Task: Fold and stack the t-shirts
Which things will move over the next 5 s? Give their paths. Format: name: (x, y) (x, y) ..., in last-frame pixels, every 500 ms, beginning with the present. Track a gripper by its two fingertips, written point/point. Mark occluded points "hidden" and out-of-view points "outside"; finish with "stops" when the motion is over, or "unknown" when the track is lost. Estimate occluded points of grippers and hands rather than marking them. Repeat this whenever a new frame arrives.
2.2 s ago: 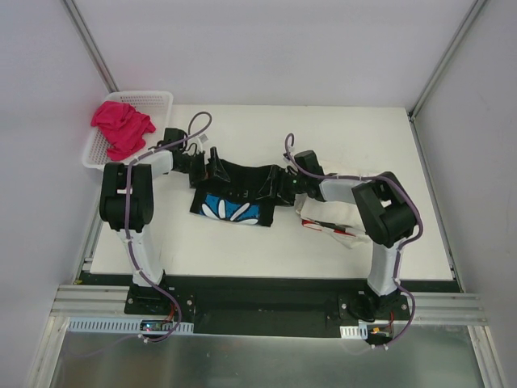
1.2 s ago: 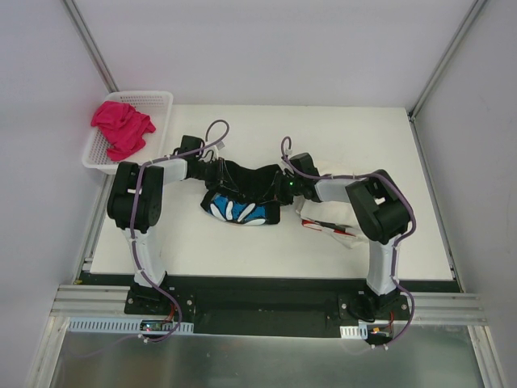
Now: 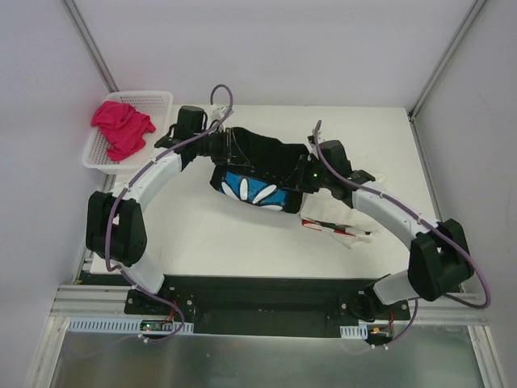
black t-shirt with blue daisy print: (260, 170) (294, 172) (328, 174) (343, 178) (341, 183) (340, 180) (343, 181) (343, 186) (342, 190) (343, 193) (351, 195)
robot's left gripper: (248, 162)/(249, 162) (294, 154)/(296, 154) (323, 160)/(324, 159) (330, 165)/(332, 165) (327, 176)/(328, 176) (327, 173)/(328, 172) (327, 170)/(329, 170) (330, 178)/(331, 178) (325, 185)/(327, 185) (324, 189)/(326, 188) (311, 186)/(327, 184)
robot's right gripper: (285, 185)/(287, 186) (331, 183)/(332, 184) (357, 190)/(359, 191) (366, 196)/(368, 197) (364, 201)/(366, 202) (368, 196)/(370, 197) (372, 194)/(373, 195) (372, 203)/(373, 204) (369, 205)/(371, 206) (368, 205)/(371, 207) (380, 204)/(393, 213)

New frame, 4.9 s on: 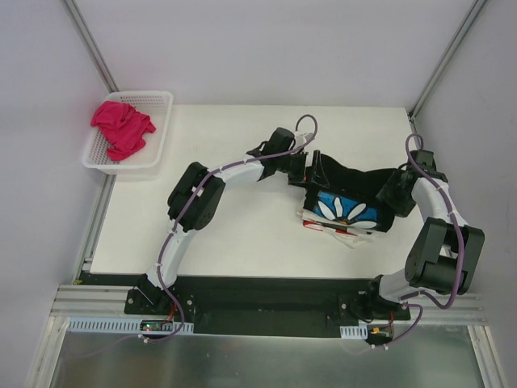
black t-shirt with blue daisy print: (351, 195) (351, 195) (351, 196) (351, 198) (350, 199) (350, 199) (350, 200) (345, 196) (341, 192) (334, 187) (334, 187)
white t-shirt with red and black print: (341, 204) (341, 204) (341, 204) (341, 204) (341, 204) (341, 205) (341, 205) (338, 202) (334, 198) (329, 193) (329, 193)
robot's left gripper: (311, 186)/(328, 185) (295, 172)/(313, 171) (298, 130)/(317, 133) (330, 179)/(345, 177) (331, 184)/(345, 182) (326, 186)/(340, 186) (325, 187)/(339, 187) (300, 155)/(314, 155) (272, 125)/(288, 126) (261, 134)/(277, 132) (253, 135)/(269, 133)
robot's right gripper: (379, 204)/(393, 213) (389, 193)/(407, 206) (373, 172)/(373, 172) (353, 184)/(353, 184) (348, 190)/(348, 190) (376, 190)/(376, 190) (374, 196)/(374, 196) (367, 174)/(370, 176) (321, 193)/(339, 205) (313, 181)/(326, 193) (330, 171)/(332, 172)

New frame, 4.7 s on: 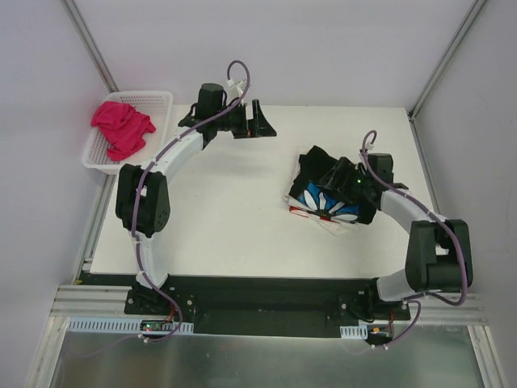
black t-shirt with blue daisy print: (334, 187) (334, 187) (335, 188) (342, 188) (356, 190) (367, 191) (374, 189) (376, 188) (385, 182) (394, 174) (397, 167)
white t-shirt with red and black print: (329, 193) (329, 193) (329, 193) (335, 193) (350, 194) (362, 195) (364, 195) (364, 195) (373, 189) (382, 181) (386, 172)
robot's left gripper: (260, 134)/(276, 132) (241, 124)/(258, 124) (236, 123)/(254, 125) (235, 127)/(254, 128) (236, 133)/(254, 133) (236, 134)/(254, 134) (238, 134)/(255, 134) (239, 133)/(255, 133) (239, 136)/(256, 136) stops
robot's right gripper: (317, 184)/(333, 196) (312, 156)/(312, 156) (273, 184)/(273, 184) (284, 180)/(284, 180) (304, 177)/(304, 177) (320, 168)/(325, 172) (317, 206)/(317, 206) (317, 220)/(317, 220) (336, 205)/(336, 205) (345, 184)/(345, 184) (354, 156)/(355, 157)

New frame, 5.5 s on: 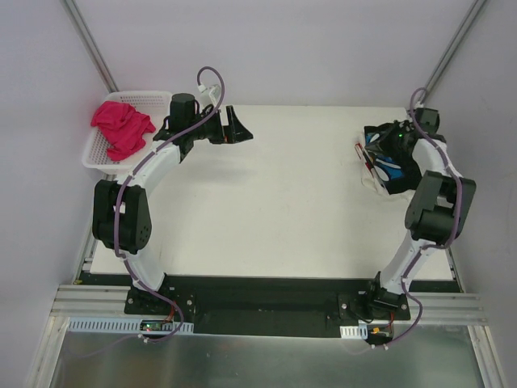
robot's right gripper: (367, 147)/(367, 148) (411, 154)/(411, 154) (413, 185)/(413, 185) (419, 178)/(419, 178) (405, 128)/(405, 128) (398, 136)/(398, 136) (397, 135)/(398, 136) (389, 128)/(394, 135) (375, 150)/(375, 150) (387, 143)/(389, 145) (419, 166)/(421, 170)

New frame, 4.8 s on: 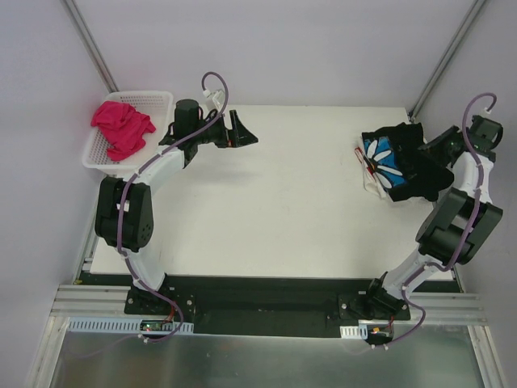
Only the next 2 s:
robot's left gripper: (244, 139)/(258, 139) (244, 135)/(259, 135) (244, 136)/(258, 137) (229, 129)/(248, 133) (187, 142)/(215, 143)
robot's right gripper: (420, 148)/(423, 151) (417, 175)/(419, 178) (413, 176)/(416, 183) (363, 119)/(379, 127) (332, 144)/(354, 147)

